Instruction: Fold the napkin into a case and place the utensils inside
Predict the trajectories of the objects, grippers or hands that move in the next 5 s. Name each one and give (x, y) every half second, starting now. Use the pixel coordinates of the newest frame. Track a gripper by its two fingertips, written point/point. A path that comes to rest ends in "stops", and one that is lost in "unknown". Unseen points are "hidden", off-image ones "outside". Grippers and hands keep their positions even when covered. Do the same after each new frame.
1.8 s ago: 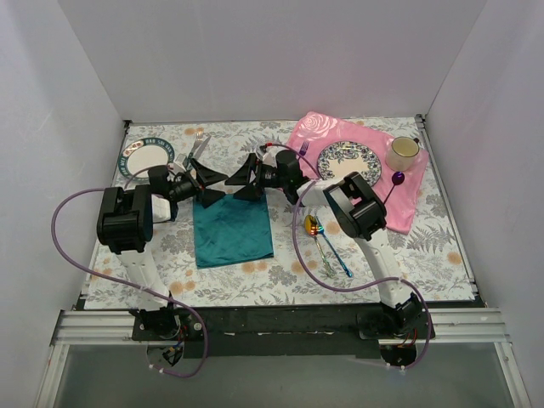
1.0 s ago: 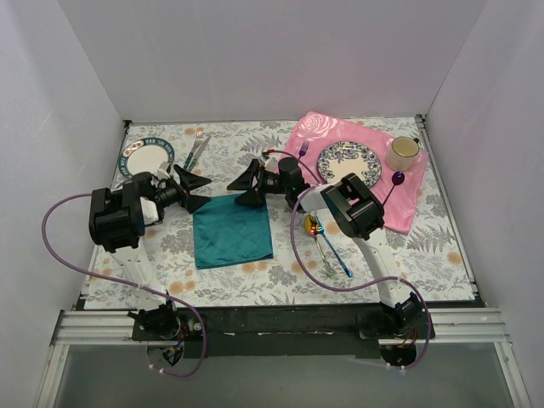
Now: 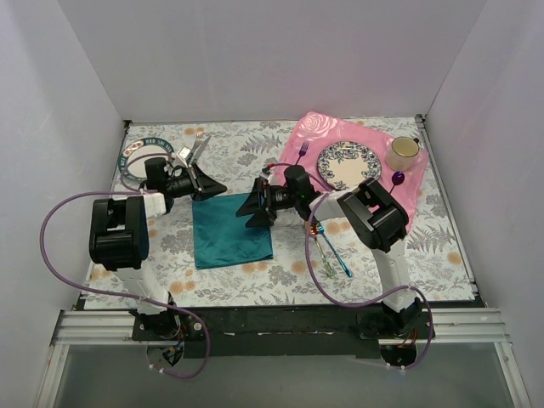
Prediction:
robot's left gripper: (226, 189)/(227, 187) (232, 201)/(232, 200) (231, 204)/(231, 203) (230, 205)/(231, 204) (230, 205)/(230, 204) (229, 195)/(231, 193) (229, 207)/(230, 207) (228, 221)/(229, 220) stops
robot's right gripper: (236, 214)/(245, 224) (240, 227)/(250, 238) (242, 231)/(252, 240) (233, 244)/(240, 254) (238, 253)/(244, 264) (234, 248)/(239, 258) (237, 250)/(242, 260) (239, 253)/(245, 262) (236, 213)/(241, 218) (238, 219)/(244, 227) (230, 178)/(233, 188)

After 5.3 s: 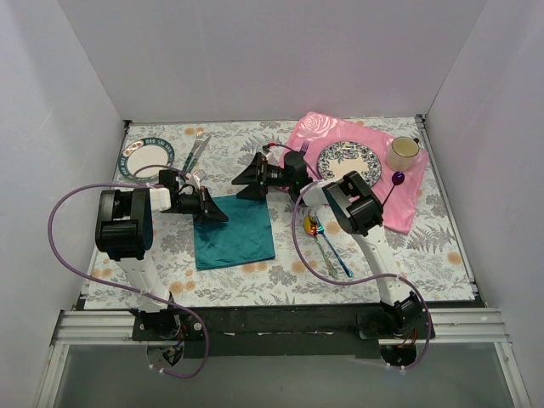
robot's left gripper: (228, 219)/(229, 218) (228, 207)/(229, 207) (230, 186)/(230, 184) (241, 183)/(241, 174) (255, 187)/(255, 178) (255, 192)/(257, 182) (256, 192)/(257, 181) (250, 186)/(251, 175) (237, 186)/(237, 175) (222, 192)/(221, 180) (215, 203)/(216, 190)
robot's right gripper: (233, 182)/(237, 194) (236, 181)/(239, 194) (236, 180)/(239, 193) (247, 192)/(248, 197) (254, 216)/(254, 216) (257, 229)/(257, 229) (257, 229)/(257, 229) (257, 228)/(257, 228) (256, 228)/(256, 228) (257, 227)/(257, 227) (253, 215)/(256, 217)

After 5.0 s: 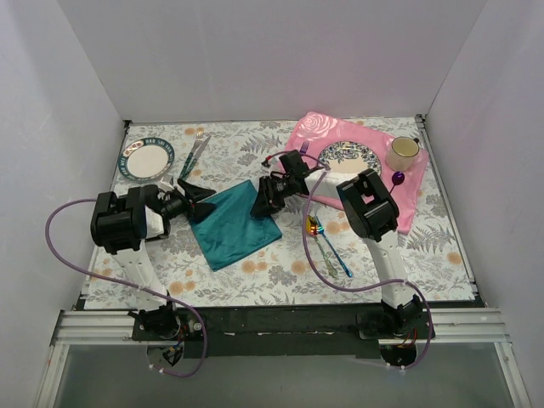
teal napkin: (234, 225) (236, 222) (236, 223) (237, 229) (238, 235) stops
robot's left gripper: (215, 204)/(216, 191) (200, 183)/(207, 178) (221, 226)/(224, 229) (225, 255)/(226, 258) (225, 261)/(227, 271) (231, 272)/(230, 282) (235, 279)/(234, 286) (234, 279)/(234, 281) (238, 250)/(238, 252) (242, 217)/(243, 218) (241, 200)/(242, 201)
robot's right gripper: (252, 214)/(256, 215) (253, 211)/(259, 212) (254, 223)/(254, 223) (263, 235)/(263, 235) (262, 235)/(263, 235) (262, 235)/(262, 235) (263, 238)/(263, 238) (263, 238)/(263, 238) (266, 230)/(271, 228) (270, 218)/(278, 216) (275, 219)/(277, 218)

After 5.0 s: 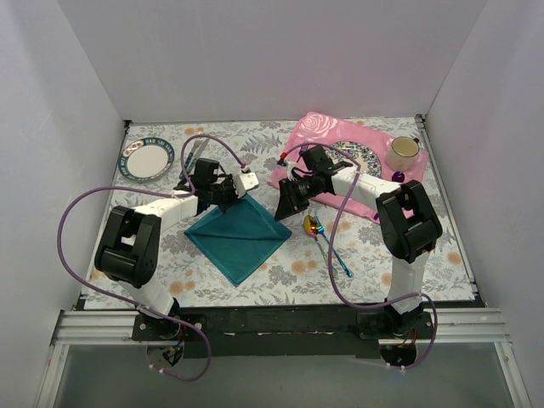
robot's left gripper: (241, 199)/(241, 200) (237, 194)/(238, 196) (238, 192)/(239, 193) (237, 193)/(238, 194) (237, 192)/(238, 194) (237, 191)/(238, 193) (237, 191)/(239, 195) (223, 178)/(232, 188) (206, 206)/(215, 211) (208, 218)/(215, 220) (205, 211)/(212, 213)
robot's right gripper: (275, 219)/(277, 218) (275, 219)/(276, 219) (275, 221)/(276, 221) (273, 226)/(274, 226) (270, 229)/(271, 229) (264, 228)/(265, 228) stops

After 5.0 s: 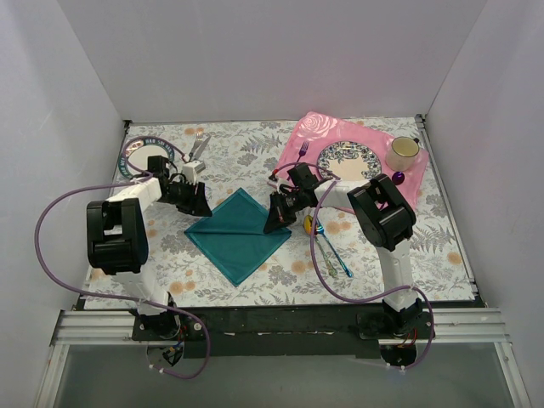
robot's left gripper: (205, 211)/(212, 213) (213, 199)/(218, 201) (231, 193)/(236, 195) (239, 191)/(241, 192) stops

